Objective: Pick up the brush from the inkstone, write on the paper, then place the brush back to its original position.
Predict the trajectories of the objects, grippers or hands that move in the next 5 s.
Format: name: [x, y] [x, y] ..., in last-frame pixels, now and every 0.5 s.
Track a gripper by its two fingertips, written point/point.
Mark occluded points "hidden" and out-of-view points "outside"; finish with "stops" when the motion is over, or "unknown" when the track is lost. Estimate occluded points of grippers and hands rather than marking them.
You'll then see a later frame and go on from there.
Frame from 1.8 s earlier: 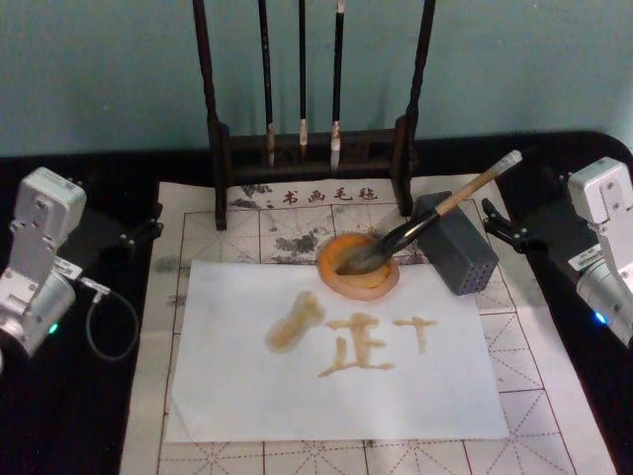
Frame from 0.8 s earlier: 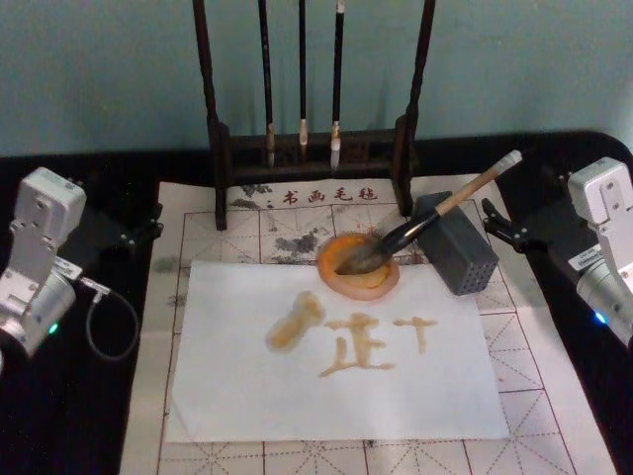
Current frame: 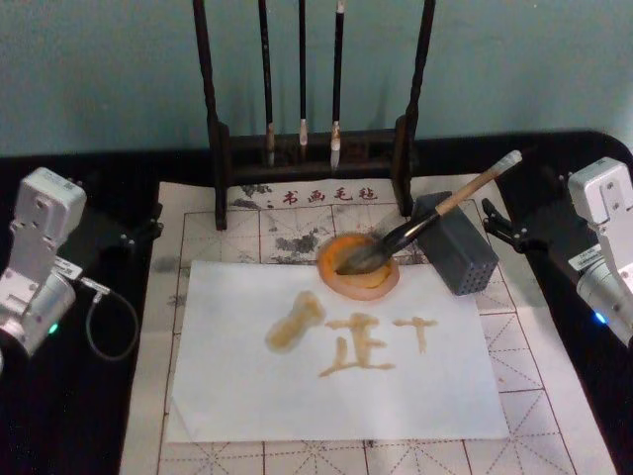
robot's right gripper: [487, 202]/[544, 169] [490, 201]/[547, 177] [485, 200]/[537, 191] [492, 195]/[534, 206] [493, 186]/[529, 211] [482, 175]/[513, 208] [477, 166]/[505, 199] [468, 161]/[496, 193] [461, 156]/[488, 187] [452, 157]/[480, 187] [452, 155]/[481, 185]

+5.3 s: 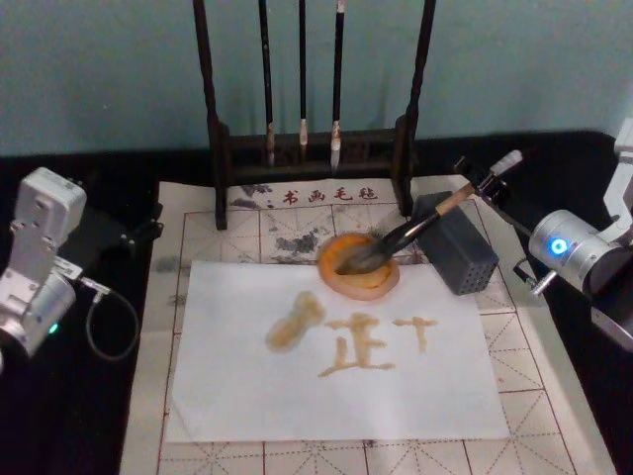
large wooden-handled calligraphy brush: [425, 220] [425, 220] [426, 219] [426, 209] [427, 194] [434, 187] [438, 201] [441, 224] [444, 243] [446, 248] [448, 259]
robot's right gripper: [454, 158]/[478, 183] [462, 166]/[472, 177] [465, 169]/[470, 175] [460, 157]/[466, 163] [459, 131]/[467, 134] [453, 122]/[463, 120] [446, 142]/[456, 137] [442, 174]/[451, 166] [441, 194]/[450, 185] [442, 198]/[450, 188] [444, 211]/[452, 201]

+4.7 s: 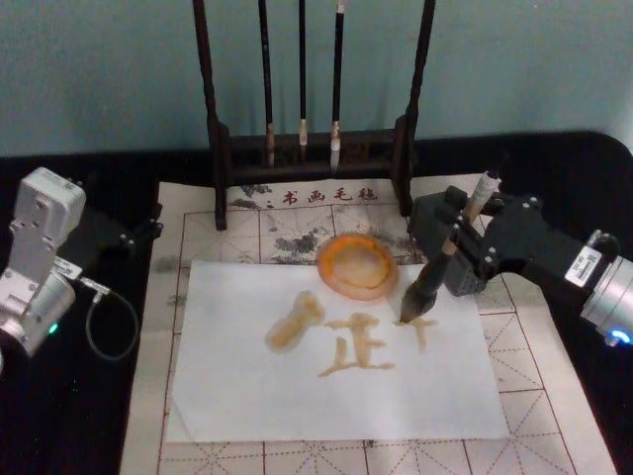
large wooden-handled calligraphy brush: [446, 253] [450, 263] [450, 267] [446, 275] [445, 287] [448, 295] [454, 281] [455, 245] [449, 215] [444, 193] [437, 188]
robot's right gripper: [441, 203]/[450, 193] [445, 214]/[453, 204] [443, 219]/[452, 208] [438, 230]/[447, 219] [437, 245]/[444, 233] [440, 251]/[448, 239] [447, 235]/[455, 223] [458, 187]/[466, 178] [460, 149]/[468, 145] [470, 122]/[477, 124] [467, 128]/[473, 133]

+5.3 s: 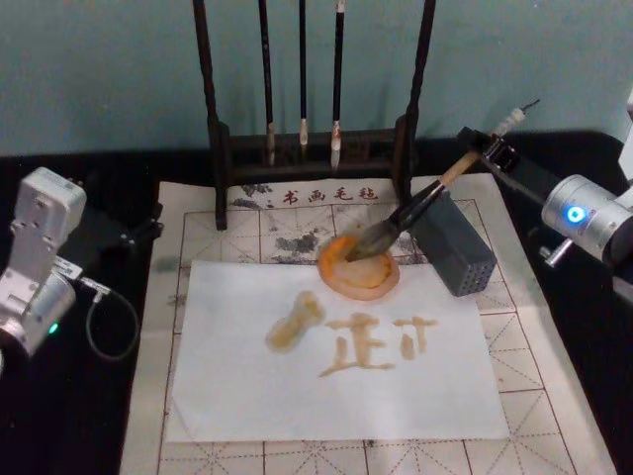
large wooden-handled calligraphy brush: [432, 191] [431, 195] [430, 198] [428, 202] [425, 207] [423, 210] stops
robot's right gripper: [465, 134]/[471, 140] [465, 141]/[471, 147] [464, 144]/[469, 150] [463, 148]/[468, 155] [460, 153]/[466, 159] [458, 156]/[464, 162] [457, 156]/[463, 162] [454, 153]/[464, 164] [447, 145]/[470, 170] [446, 143]/[474, 174] [456, 159]/[485, 190]

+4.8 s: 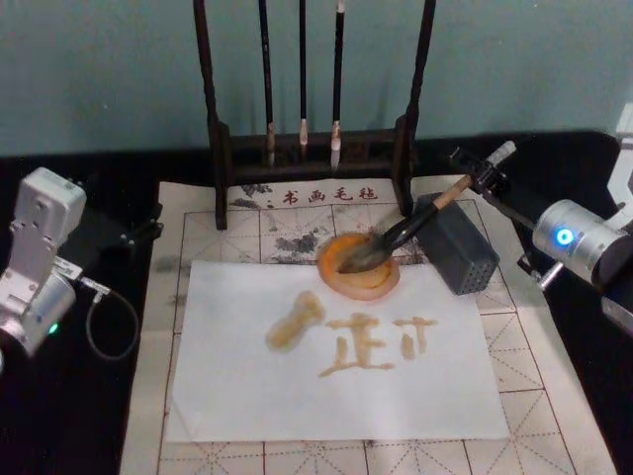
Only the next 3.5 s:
robot's right gripper: [449, 150]/[477, 181] [477, 173]/[509, 200] [480, 194]/[527, 200] [451, 219]/[505, 198] stops

